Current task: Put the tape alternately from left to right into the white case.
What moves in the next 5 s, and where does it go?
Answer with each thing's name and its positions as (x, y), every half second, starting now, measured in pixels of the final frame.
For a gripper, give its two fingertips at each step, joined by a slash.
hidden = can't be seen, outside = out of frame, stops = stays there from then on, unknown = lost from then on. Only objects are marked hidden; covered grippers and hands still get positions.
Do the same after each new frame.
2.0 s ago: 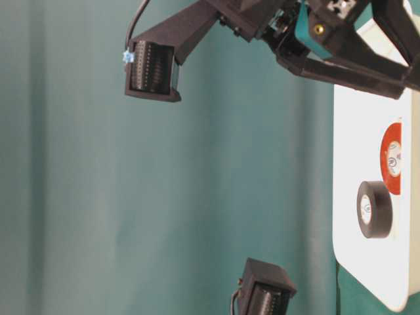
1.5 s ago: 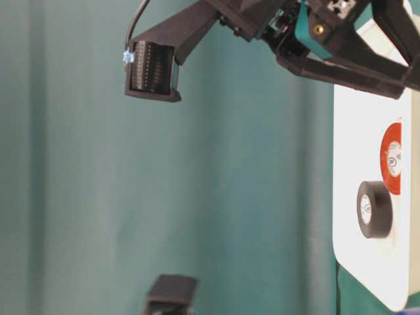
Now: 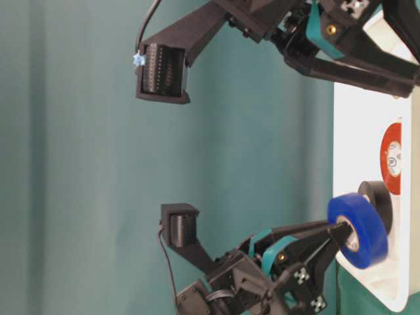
blue tape roll: (358, 230) (371, 231) (388, 231) (392, 231) stops
robot's left gripper: (336, 222)/(338, 223) (349, 222)/(352, 223) (328, 217)/(368, 230) (331, 222)/(372, 237) (336, 236)/(383, 267) (378, 278)/outside outside outside outside outside (413, 311)/outside
robot's right gripper: outside/(404, 89) outside/(404, 89) outside/(404, 89) outside/(404, 89) outside/(404, 89) outside/(403, 99) outside/(403, 103) outside/(409, 99) outside outside outside

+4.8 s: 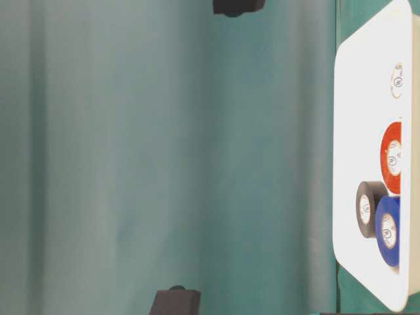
yellow tape roll: hidden hidden hidden hidden hidden (416, 34) (393, 71) (364, 99) (350, 115) (350, 127) (351, 137)
robot's left gripper: (410, 312)/outside (412, 311)/outside (412, 311)/outside (411, 310)/outside (411, 310)/outside (409, 307)/outside (406, 303)/outside stops
robot's right gripper: outside outside outside outside outside outside (377, 89)/(368, 88) (350, 107)/(342, 103) (338, 124)/(332, 118) (341, 138)/(336, 131) (341, 143)/(336, 136)

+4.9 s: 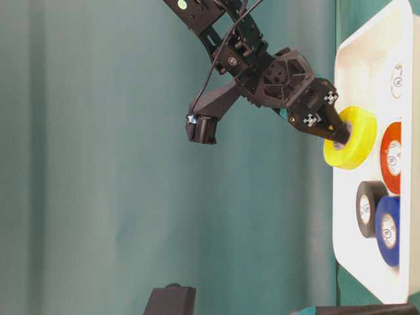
yellow tape roll: (350, 137) (359, 139) (368, 141) (377, 142) stops
robot's left gripper: (405, 302)/outside (406, 302)/outside (405, 302)/outside (406, 302)/outside (406, 302)/outside (406, 302)/outside (406, 300)/outside outside outside outside outside
robot's right gripper: (341, 143)/(336, 136) (344, 150)/(328, 129) (347, 153)/(330, 132) (354, 137)/(333, 125) (388, 126)/(358, 125) outside/(394, 109) outside outside/(416, 60) outside/(417, 59) stops

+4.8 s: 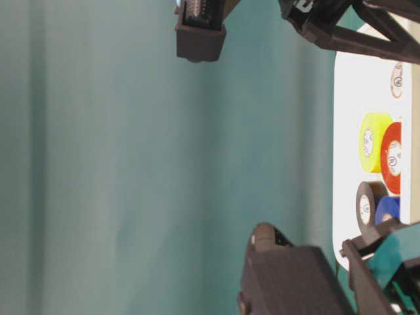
green tape roll: hidden hidden hidden hidden hidden hidden hidden (364, 160) (345, 123) (345, 98) (355, 88)
robot's left gripper: outside outside outside outside outside outside outside (359, 166)/(363, 169) (343, 123)/(347, 124) (345, 96)/(349, 97) (351, 85)/(354, 85)
robot's right gripper: outside/(418, 58) outside outside outside outside outside outside outside outside outside outside

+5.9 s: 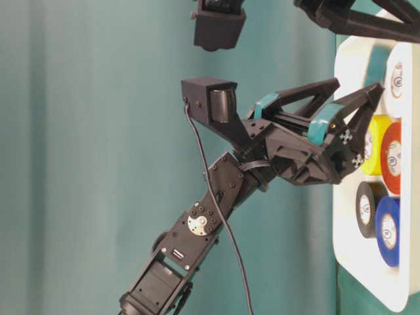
robot's left gripper: (331, 78)/(366, 83) (327, 90)/(362, 97) (340, 114)/(380, 127) (368, 147)/(413, 170) (411, 187)/outside (405, 201)/outside (377, 243)/(418, 279) (360, 267)/(398, 306) (324, 298)/outside outside outside
robot's right gripper: outside outside outside outside outside outside outside/(385, 34) (392, 4)/(359, 32) (369, 10)/(339, 30) outside/(318, 15) outside

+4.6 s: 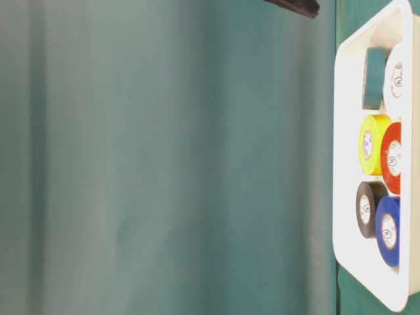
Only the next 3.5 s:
robot's right gripper: outside/(314, 12) outside outside outside outside outside outside outside

